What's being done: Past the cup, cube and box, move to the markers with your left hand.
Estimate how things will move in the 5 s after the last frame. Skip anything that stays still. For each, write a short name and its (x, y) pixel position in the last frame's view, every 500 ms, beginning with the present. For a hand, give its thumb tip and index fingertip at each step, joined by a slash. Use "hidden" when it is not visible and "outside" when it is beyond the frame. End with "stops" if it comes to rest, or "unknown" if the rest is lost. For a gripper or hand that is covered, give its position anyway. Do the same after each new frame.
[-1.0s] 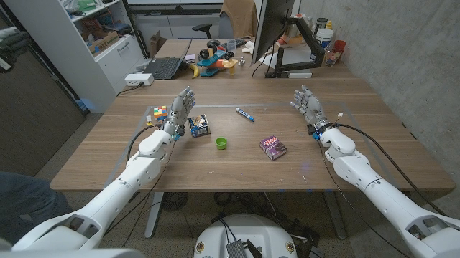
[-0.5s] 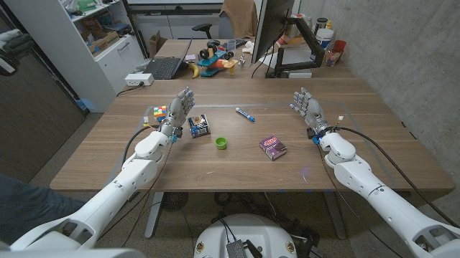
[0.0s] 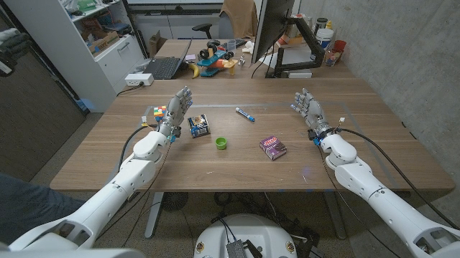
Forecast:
left robot hand: (179, 95)/(186, 87) (181, 90)/(189, 82) (184, 85)/(191, 77) (186, 81)/(194, 73) (189, 78)/(197, 71) (193, 75)/(199, 69) (197, 72)/(201, 67) (201, 70)/(204, 67) (207, 68)/(206, 66) (212, 68)/(209, 66) (216, 69)/(213, 65)

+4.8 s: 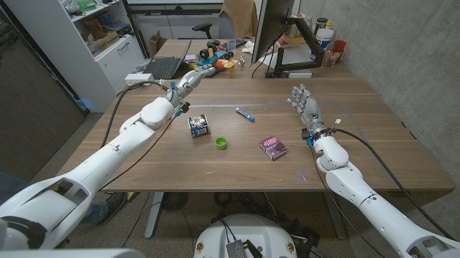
left robot hand: (215, 69)/(211, 65) (219, 70)/(214, 66) (223, 72)/(217, 66) (227, 75)/(221, 67) (231, 78)/(225, 69) (236, 82)/(229, 71) (240, 86)/(233, 74) (243, 91)/(237, 79) (246, 95)/(241, 83) (248, 99)/(244, 86) (249, 102)/(245, 89)

